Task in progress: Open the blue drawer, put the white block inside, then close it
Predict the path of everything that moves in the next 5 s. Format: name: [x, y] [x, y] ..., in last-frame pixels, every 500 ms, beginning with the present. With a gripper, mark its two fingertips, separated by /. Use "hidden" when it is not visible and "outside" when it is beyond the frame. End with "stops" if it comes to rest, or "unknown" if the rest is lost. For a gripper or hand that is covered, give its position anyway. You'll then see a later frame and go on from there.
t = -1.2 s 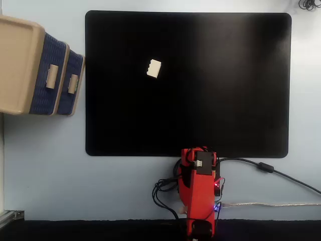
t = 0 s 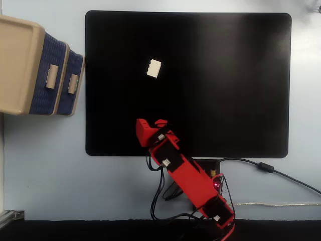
blue drawer with beige handle: [47, 77] [47, 77] [47, 77] [47, 77] [52, 78] [78, 85] [86, 88] [90, 89] stops
gripper: [156, 123]/[142, 123] [115, 114]/[107, 111] [89, 92]/[83, 89] [80, 85]/[74, 82] [76, 82]/[74, 81] [107, 95]/[106, 94] [126, 96]/[122, 93] [156, 91]/[145, 85] [162, 71]/[150, 69] [161, 75]/[150, 71] [157, 73]/[151, 71]

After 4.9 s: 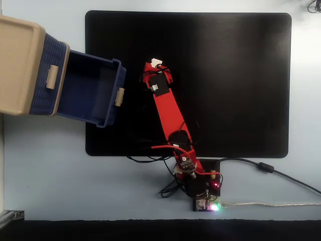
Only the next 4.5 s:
blue drawer with beige handle: [90, 89] [90, 89] [90, 89] [90, 89] [90, 89] [73, 83] [52, 78] [47, 77] stops
white block: [155, 67] [124, 83] [100, 96] [103, 95] [105, 94] [94, 89] hidden hidden hidden hidden
gripper: [156, 73]/[151, 71] [159, 87]/[152, 84] [99, 104]/[91, 101] [110, 96]/[97, 90] [147, 104]/[134, 102] [112, 95]/[98, 93] [87, 93]/[74, 89] [174, 80]/[159, 81] [203, 150]/[190, 148] [199, 157]/[187, 156]

